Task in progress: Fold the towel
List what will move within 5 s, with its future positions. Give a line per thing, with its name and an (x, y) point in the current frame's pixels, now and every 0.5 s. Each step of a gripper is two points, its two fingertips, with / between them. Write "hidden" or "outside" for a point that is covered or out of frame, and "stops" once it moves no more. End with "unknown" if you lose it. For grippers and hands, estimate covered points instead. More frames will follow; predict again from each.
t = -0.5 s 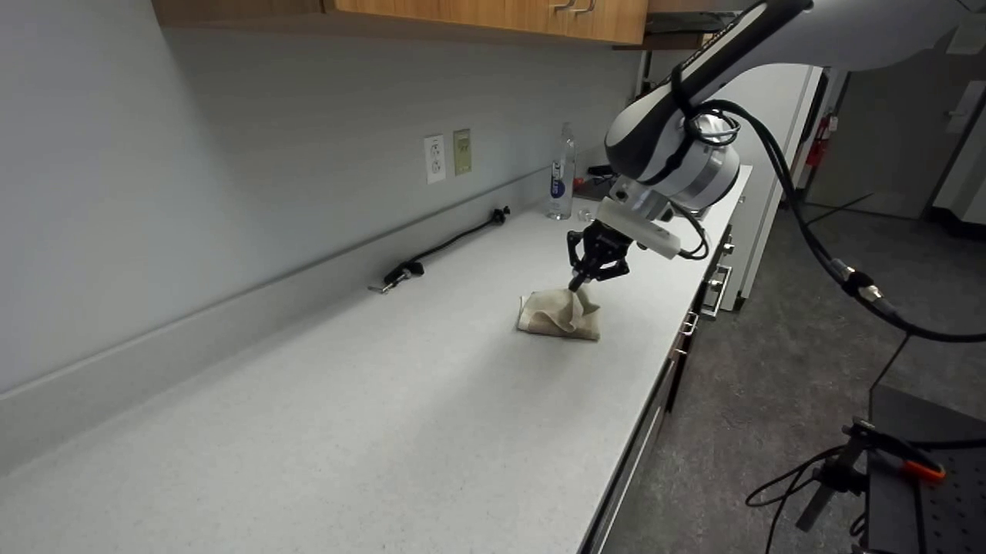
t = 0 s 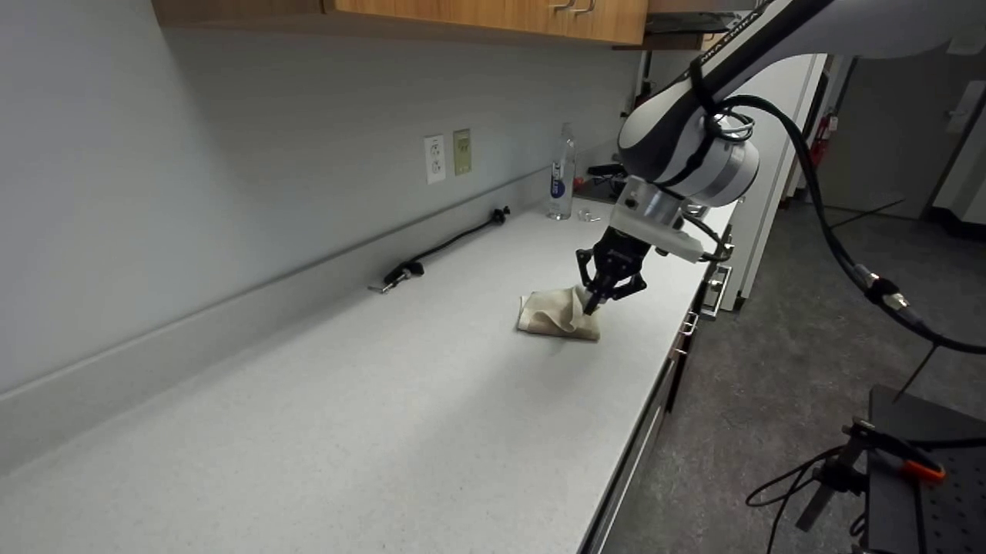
gripper: (588, 313)/(588, 312) (593, 330)/(593, 330) (584, 333)/(583, 333) (571, 323)/(571, 323) (575, 310)/(574, 310) (574, 319)/(573, 319) (570, 329)/(569, 329) (574, 337)/(573, 337) (576, 344)/(575, 343) (572, 327)/(572, 327) (566, 314)/(566, 314)

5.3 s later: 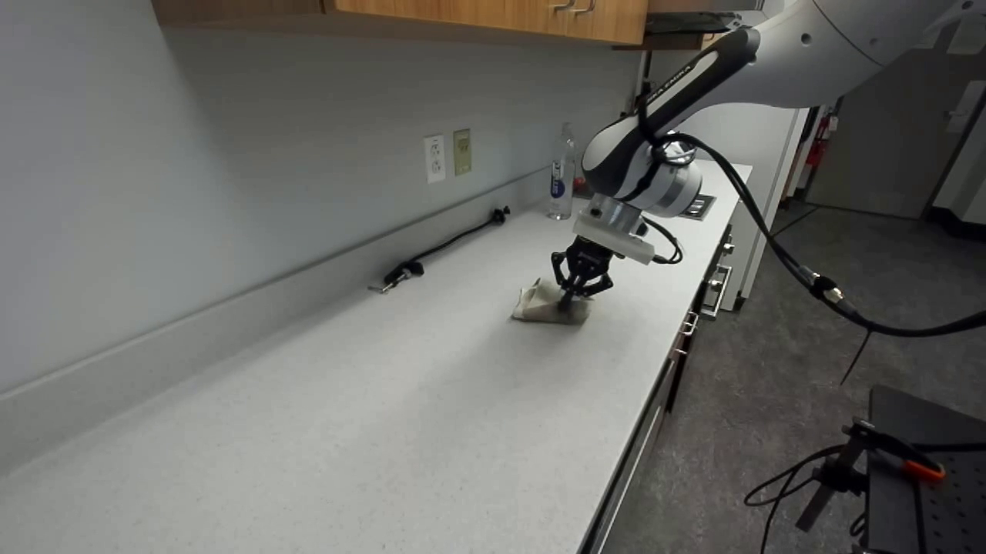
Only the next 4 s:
gripper: (564, 309)/(563, 309) (559, 307)/(558, 307) (564, 293)/(563, 293) (591, 279)/(591, 279) (611, 233)/(607, 233) (624, 209)/(597, 204) (629, 200)/(589, 190) stops

